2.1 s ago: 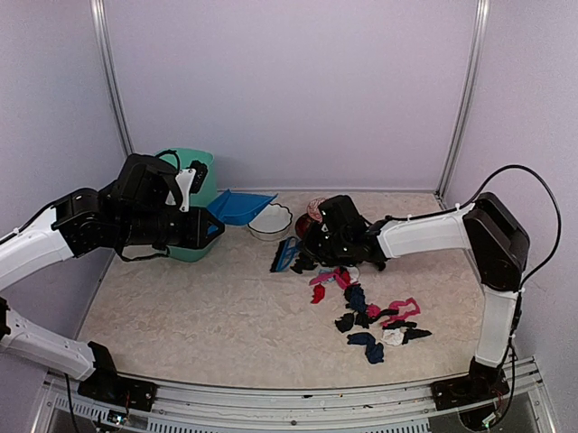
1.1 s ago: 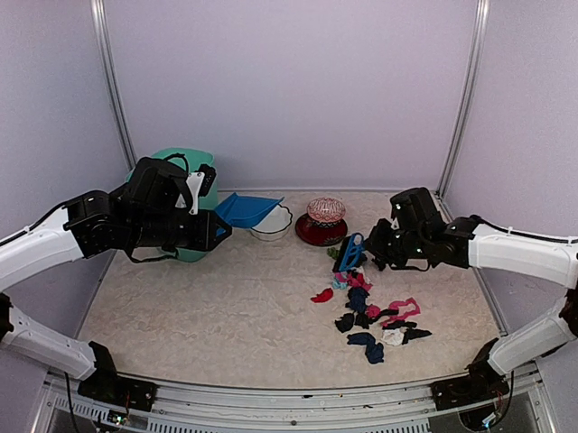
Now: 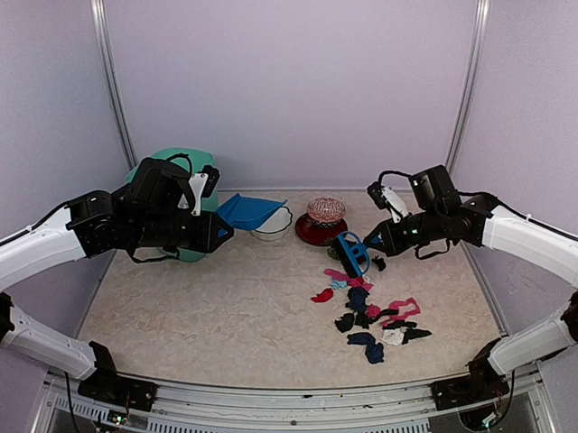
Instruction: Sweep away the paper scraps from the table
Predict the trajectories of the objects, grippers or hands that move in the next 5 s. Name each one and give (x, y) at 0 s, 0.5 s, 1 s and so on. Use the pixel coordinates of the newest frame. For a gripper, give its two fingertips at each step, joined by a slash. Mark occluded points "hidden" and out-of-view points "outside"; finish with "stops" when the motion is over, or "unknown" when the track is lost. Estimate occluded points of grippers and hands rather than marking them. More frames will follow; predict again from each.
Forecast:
blue dustpan: (247, 214) (249, 215) (251, 222) (252, 238) (258, 257) (264, 276) (272, 296) (279, 307) (289, 306) (298, 306) (300, 305)
blue hand brush: (353, 253) (357, 245) (376, 227) (373, 230) (374, 228) (376, 225) (381, 234) (382, 256) (358, 267) (331, 274) (318, 284)
red scrap: (322, 296) (322, 296) (322, 296) (322, 296) (322, 296) (322, 297) (322, 297) (322, 297) (320, 302) (312, 310) (301, 315)
small red scrap: (359, 279) (359, 279) (359, 279) (358, 279) (357, 280) (356, 280) (356, 281) (356, 281) (348, 283) (334, 292) (323, 303)
green scrap: (336, 253) hidden (336, 253) (334, 255) (328, 259) (322, 263) (318, 265) (318, 265) (314, 265) (304, 266) (291, 268)
pink strip scrap: (350, 279) (350, 280) (351, 281) (351, 281) (351, 283) (351, 284) (350, 285) (350, 285) (344, 288) (332, 296) (319, 306)
light blue scrap: (339, 284) (339, 284) (339, 284) (338, 285) (337, 286) (337, 288) (336, 289) (336, 289) (330, 292) (319, 298) (309, 305)
small white scrap: (360, 272) (360, 272) (360, 272) (360, 273) (360, 274) (359, 275) (359, 275) (359, 275) (347, 278) (328, 285) (312, 291)
round navy scrap: (355, 257) (355, 257) (355, 257) (353, 258) (348, 263) (342, 267) (339, 270) (339, 270) (331, 270) (315, 276) (298, 287)
wide black scrap: (343, 266) (337, 268) (336, 268) (334, 269) (328, 274) (321, 279) (317, 282) (317, 282) (311, 286) (300, 291) (290, 295)
robot's left gripper: (225, 232)/(231, 233) (227, 233)/(233, 234) (229, 241)/(235, 243) (226, 251)/(232, 253) (224, 262)/(230, 264) (236, 282)/(242, 285) (249, 313)/(254, 317) (257, 323)/(262, 327) (268, 317)/(273, 321) (275, 313)/(280, 317) (274, 318)/(278, 321)
robot's right gripper: (365, 243)/(366, 242) (363, 241)/(364, 241) (383, 222)/(384, 221) (360, 242)/(361, 241) (346, 255)/(346, 254) (357, 242)/(357, 241) (394, 234)/(395, 233) (381, 256)/(382, 255) (352, 263)/(353, 262) (321, 275)/(322, 274) (315, 282)/(316, 281)

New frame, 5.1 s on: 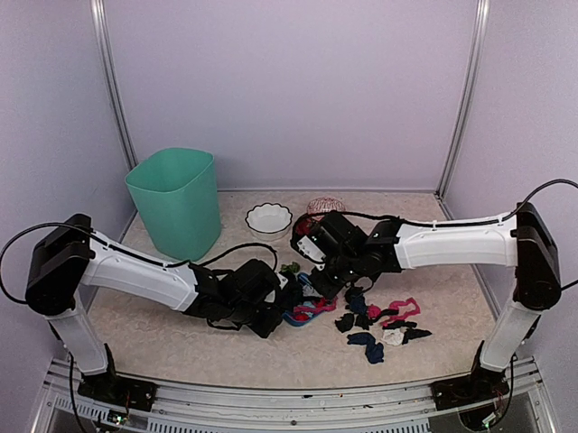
blue dustpan: (301, 305) (299, 307) (297, 300) (295, 291) (288, 259) (264, 213) (227, 179) (193, 159) (179, 155) (176, 147) (175, 127)
blue hand brush: (316, 285) (319, 289) (339, 275) (361, 260) (382, 257) (385, 258) (385, 260) (385, 262) (385, 264) (383, 264) (364, 261)
red scrap: (300, 316) (300, 317) (298, 310) (297, 300) (290, 266) (266, 219) (227, 180) (204, 164) hidden hidden hidden
small red scrap: (322, 304) (323, 308) (325, 297) (325, 284) (323, 249) (315, 281) (309, 297) stops
pink strip scrap: (318, 308) (322, 309) (322, 300) (321, 290) (319, 255) (310, 254) (307, 274) stops
light blue scrap: (308, 306) (308, 308) (310, 298) (310, 288) (307, 252) (283, 207) (241, 169) (201, 148) (184, 141) hidden hidden
small white scrap: (311, 291) (312, 293) (314, 283) (314, 270) (310, 235) (296, 233) (294, 257) (301, 255) stops
small black scrap: hidden (312, 300) (312, 289) (312, 276) (310, 241) (293, 220) (274, 238) (269, 251) stops
round navy scrap: (296, 288) (293, 287) (293, 279) (293, 268) (285, 233) (261, 193) (221, 162) (185, 148) (179, 160) (188, 179) hidden
wide black scrap: (289, 295) (286, 298) (284, 289) (281, 279) (274, 247) (253, 206) (214, 173) (179, 156) (167, 152) hidden hidden
robot's left gripper: (274, 318)/(279, 321) (277, 321)/(281, 325) (278, 321)/(282, 324) (276, 307)/(280, 310) (268, 275)/(273, 278) (247, 231)/(253, 233) (205, 193)/(211, 193) (174, 178)/(179, 176) (167, 183)/(169, 178) (164, 166)/(162, 160) (159, 147)/(156, 141)
robot's right gripper: (315, 283)/(316, 282) (320, 282)/(321, 281) (335, 259)/(337, 258) (366, 252)/(368, 251) (391, 250)/(393, 249) (393, 251)/(394, 251) (392, 254)/(393, 254) (392, 256)/(393, 255) (393, 257)/(394, 257) (392, 260)/(393, 259) (383, 249)/(384, 249)

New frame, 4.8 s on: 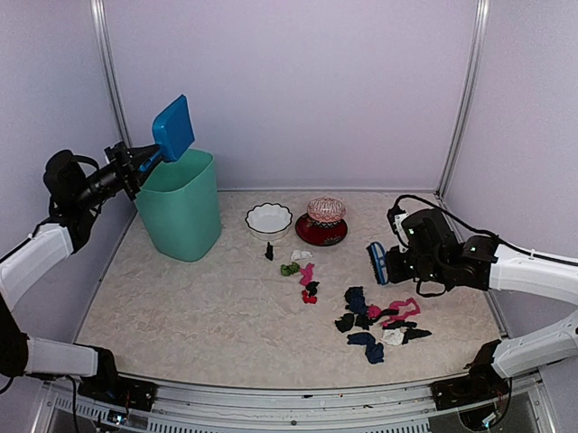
blue dustpan: (172, 131) (180, 122) (189, 136) (197, 153) (202, 163) (206, 165) (212, 167) (218, 169) (222, 168) (226, 169) (244, 185)
blue hand brush: (379, 263) (343, 258) (294, 251) (263, 249) (266, 256) (291, 266) (315, 271) (331, 278) (321, 298) (336, 293) (369, 300)
small red scrap: (309, 297) (309, 297) (309, 297) (309, 297) (309, 297) (309, 297) (315, 300) (323, 304) (324, 304) (330, 299) (327, 299)
green scrap: (290, 269) (290, 269) (290, 269) (290, 269) (290, 269) (299, 272) (318, 279) (335, 286) stops
pink strip scrap: (306, 273) (306, 273) (306, 273) (306, 273) (306, 274) (312, 277) (328, 283) (343, 289) (344, 292) (350, 288) (351, 285)
small white scrap: (301, 255) (301, 255) (301, 255) (301, 255) hidden (308, 260) hidden hidden (337, 269) stops
small black scrap: (269, 252) (269, 252) (269, 252) (269, 252) hidden hidden hidden hidden (329, 273) stops
robot's left gripper: (161, 154)/(158, 148) (167, 147)/(165, 141) (173, 159)/(174, 154) (177, 179)/(179, 175) (180, 190)/(182, 187) (183, 189)/(185, 186) (189, 188)/(192, 185) (197, 189)/(200, 186) (201, 189)/(204, 187) (204, 190)/(207, 188) (218, 202)/(221, 200)
robot's right gripper: (388, 257)/(389, 256) (357, 250)/(358, 250) (303, 246)/(304, 247) (273, 240)/(274, 241) (282, 250)/(283, 250) (309, 260)/(310, 261) (342, 274)/(343, 275) (346, 265)/(347, 266) (332, 287)/(333, 287) (346, 280)/(347, 280) (383, 276)/(384, 276)

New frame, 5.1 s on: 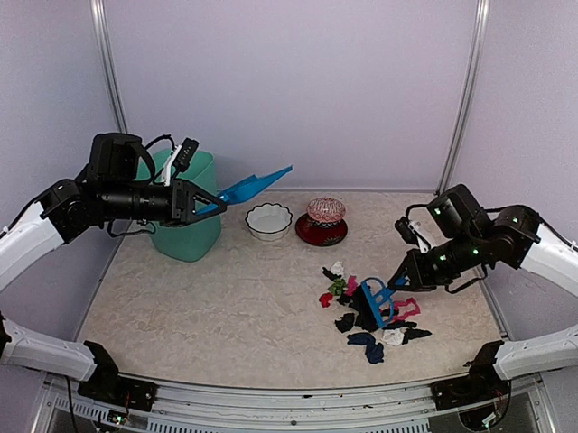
blue dustpan: (247, 189) (264, 248) (277, 299) (289, 335) (303, 343) (316, 342) (318, 338) (318, 332) (317, 326) (315, 322) (313, 318)
blue hand brush: (375, 301) (396, 359) (397, 333) (430, 322) (426, 320) (404, 323) (387, 318) (371, 310) (356, 302) (354, 294) (357, 284)
large white scrap: (393, 336) (393, 336) (393, 336) (393, 336) (387, 337) (377, 341) (363, 348) (349, 355) (335, 363) stops
tapered black scrap: (415, 335) (415, 335) (415, 335) (415, 335) (409, 336) (395, 343) (379, 345) (362, 346) (345, 347) (339, 344) (336, 339)
pink looped scrap: (402, 310) (402, 310) (402, 310) (402, 310) (399, 310) (385, 312) (365, 311) (346, 308) (326, 306) (320, 304) (318, 302)
bent navy scrap: (368, 346) (368, 348) (356, 322) (357, 314) (358, 312) (356, 312) (344, 312) (327, 312) (311, 311) (305, 310) (303, 309)
crumpled black scrap: (345, 322) (345, 322) (344, 319) (343, 316) (342, 316) (342, 316) (333, 311) (319, 305) (306, 298) (301, 294) (298, 291)
crumpled navy scrap: (360, 299) (360, 298) (361, 295) (362, 289) (362, 288) (362, 288) (355, 288) (346, 289) (336, 290) stops
small red scrap: (326, 299) (326, 299) (326, 299) (326, 299) (326, 299) (326, 299) (321, 297) (315, 294) (308, 291) (307, 288) (306, 286)
black strip scrap: (399, 325) (399, 325) (399, 325) (399, 325) (396, 325) (382, 327) (368, 320) (355, 310) (342, 301) (343, 296) (347, 293)
robot's left gripper: (221, 208)/(225, 207) (234, 264)/(238, 265) (248, 314)/(252, 317) (259, 348)/(263, 353) (274, 351)/(278, 356) (286, 352)/(290, 357) (295, 350)/(299, 355) (293, 344)/(297, 349) (290, 335)/(294, 339) (287, 331)/(292, 335) (284, 328)/(288, 331)
robot's right gripper: (391, 286)/(392, 286) (406, 340)/(407, 340) (393, 295)/(394, 295) (439, 295)/(441, 295) (436, 304)/(438, 304) (398, 306)/(400, 306) (368, 306)/(370, 305) (337, 309)/(338, 309) (341, 291)/(342, 290) (372, 256)/(373, 255) (358, 268)/(359, 267)

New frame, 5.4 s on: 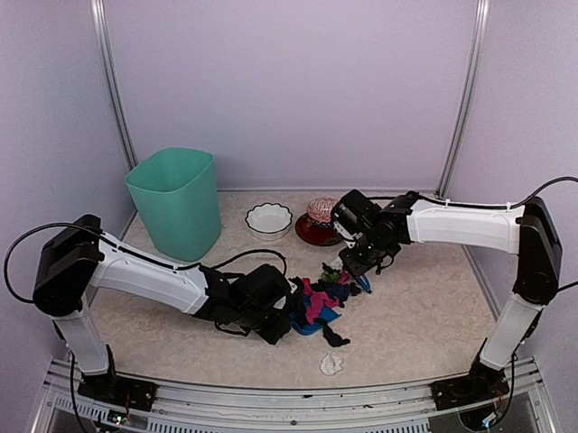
blue dustpan: (311, 315) (310, 314) (310, 314) (310, 311) (308, 309) (303, 307) (293, 301) (282, 290) (273, 265) (252, 219) (206, 173)
blue hand brush: (359, 277) (352, 267) (343, 275) (328, 285) (326, 288) (330, 284) (342, 274) (361, 274) (369, 275) (367, 274) (364, 275)
pink looped scrap: (317, 301) (316, 302) (316, 303) (307, 308) (307, 308) (304, 306) (296, 297) (287, 283) (277, 256) (253, 206) (206, 157)
bent navy scrap: (301, 309) (300, 308) (300, 308) (297, 307) (296, 306) (293, 303) (284, 294) (275, 281) (264, 255) (237, 210) (191, 166)
crumpled black scrap: (295, 289) (294, 287) (294, 287) (293, 287) (292, 285) (286, 283) (276, 275) (265, 264) (251, 238) (231, 218) (233, 251)
crumpled navy scrap: (339, 291) (339, 291) (337, 293) (321, 303) (319, 305) (316, 304) (310, 296) (302, 282) (293, 254) (273, 206) (241, 181)
small red scrap: (305, 283) (304, 282) (303, 281) (303, 280) (305, 277) (304, 277) (299, 272) (293, 269) (288, 269) stops
green scrap: (330, 277) (329, 277) (324, 279) (307, 283) (304, 282) (300, 281) (294, 273) (299, 265) stops
pink strip scrap: (343, 278) (344, 277) (342, 283) (330, 298) (327, 300) (324, 298) (318, 289) (314, 284) stops
small white scrap: (337, 264) (337, 264) hidden hidden hidden hidden (315, 282) (313, 283) (309, 283) stops
small black scrap: (328, 269) (328, 269) (323, 271) (300, 278) (298, 279) (298, 281) (306, 279) (315, 269) (320, 264) stops
black strip scrap: (350, 290) (350, 291) (348, 294) (336, 307) (333, 312) (330, 310) (323, 301) (315, 284) (307, 256) (289, 208) (253, 176)
robot's left gripper: (282, 326)/(286, 329) (280, 325)/(285, 328) (280, 325)/(285, 328) (280, 323)/(285, 326) (282, 322)/(286, 324) (279, 320)/(284, 323) (271, 314)/(276, 317) (264, 301)/(269, 304) (253, 280)/(259, 283) (231, 237)/(237, 239) (185, 190)/(191, 189)
robot's right gripper: (356, 263)/(357, 262) (348, 256)/(349, 255) (338, 267)/(339, 266) (324, 278)/(325, 277) (324, 281)/(325, 280) (329, 276)/(330, 275) (344, 262)/(346, 261) (368, 262)/(369, 262) (376, 266)/(377, 266) (374, 263)/(375, 263) (370, 264)/(371, 264)

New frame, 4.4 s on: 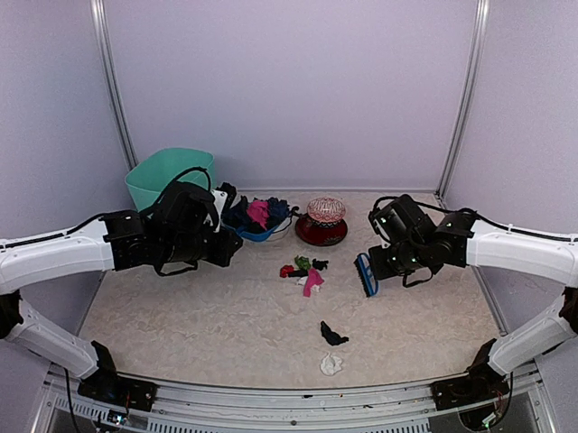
blue dustpan: (256, 225) (209, 174) (177, 166) (171, 156) (165, 139) (161, 119) (164, 122) (166, 137) stops
blue hand brush: (368, 274) (364, 275) (361, 273) (355, 260) (335, 232) (295, 196) (272, 194) (267, 207) (263, 216) (266, 213) (250, 217)
pink looped scrap: (258, 212) (210, 158) (171, 153) (172, 171) (173, 183) hidden hidden hidden hidden hidden hidden
bent navy scrap: (242, 215) (195, 166) (161, 162) hidden hidden hidden hidden hidden hidden hidden hidden
crumpled black scrap: (231, 215) (233, 250) stops
crumpled navy scrap: (276, 209) (239, 177) (263, 222) (264, 223) (264, 223) (264, 223) (264, 223) (262, 223) (256, 228) (251, 239) (244, 246)
black strip scrap: (294, 212) (253, 168) (254, 252) stops
robot's left gripper: (234, 241)/(239, 242) (188, 192)/(194, 192) (158, 186)/(162, 184) (162, 178)/(163, 173) (153, 149)/(151, 143) (152, 134)/(150, 128) (151, 152)/(151, 147) (150, 163)/(150, 158) (150, 163)/(150, 158) (148, 163)/(148, 158) (143, 165)/(144, 161)
robot's right gripper: (374, 263)/(375, 263) (370, 265)/(372, 264) (367, 263)/(369, 263) (367, 265)/(369, 264) (344, 218)/(345, 217) (304, 189)/(305, 188) (281, 190)/(282, 189) (278, 206)/(279, 205) (276, 212)/(276, 212) (282, 202)/(282, 201) (265, 207)/(266, 207)

